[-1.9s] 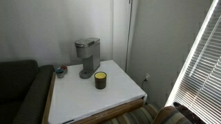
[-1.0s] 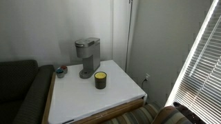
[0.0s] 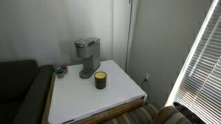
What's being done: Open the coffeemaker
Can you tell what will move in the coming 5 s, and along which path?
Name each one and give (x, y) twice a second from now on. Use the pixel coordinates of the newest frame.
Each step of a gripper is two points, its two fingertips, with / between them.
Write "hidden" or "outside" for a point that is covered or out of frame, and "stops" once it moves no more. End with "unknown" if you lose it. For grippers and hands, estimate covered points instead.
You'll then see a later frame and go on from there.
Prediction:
gripper: outside outside/(6, 25) outside/(8, 25) (17, 37)/(28, 31) (23, 41)/(35, 34) (35, 50)/(47, 40) (49, 55)/(57, 45) (47, 53)/(55, 43) (54, 54)/(60, 43) (65, 54)/(69, 44) (75, 54)/(77, 46)

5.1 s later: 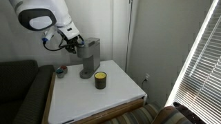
gripper: (75, 53)/(77, 46) (74, 48)/(75, 46) (75, 45)/(75, 45) (77, 48)/(77, 48) (79, 48)/(79, 48) (79, 48)/(79, 48) (79, 46)/(80, 46) (79, 38)/(79, 38) (79, 37)/(79, 37) (89, 36)/(89, 36) (81, 40)/(81, 39)

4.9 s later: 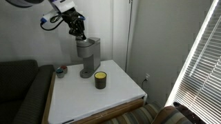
gripper: (84, 39)/(84, 39) (72, 42)/(72, 41) (70, 45)/(70, 45) (73, 42)/(73, 42) (75, 42)/(75, 42) (78, 41)/(78, 41) (78, 39)/(78, 39) (79, 34)/(79, 34) (80, 25)/(80, 25) (84, 23)/(84, 23) (94, 21)/(94, 20)

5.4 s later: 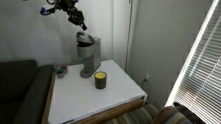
gripper: (85, 29)/(85, 29) (80, 36)/(80, 36) (80, 38)/(80, 38) (79, 35)/(79, 35) (80, 33)/(80, 33) (81, 30)/(81, 30) (81, 30)/(81, 29) (82, 28)/(82, 28) (83, 27)/(83, 27) stops

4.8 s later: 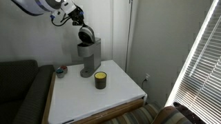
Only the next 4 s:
gripper: (84, 26)/(84, 26) (85, 25)/(85, 25) (85, 25)/(85, 25) (84, 20)/(84, 20) (78, 18)/(79, 18) (76, 18)/(76, 17) (75, 19)/(77, 15) (71, 17)/(76, 11) (71, 17)/(76, 11)

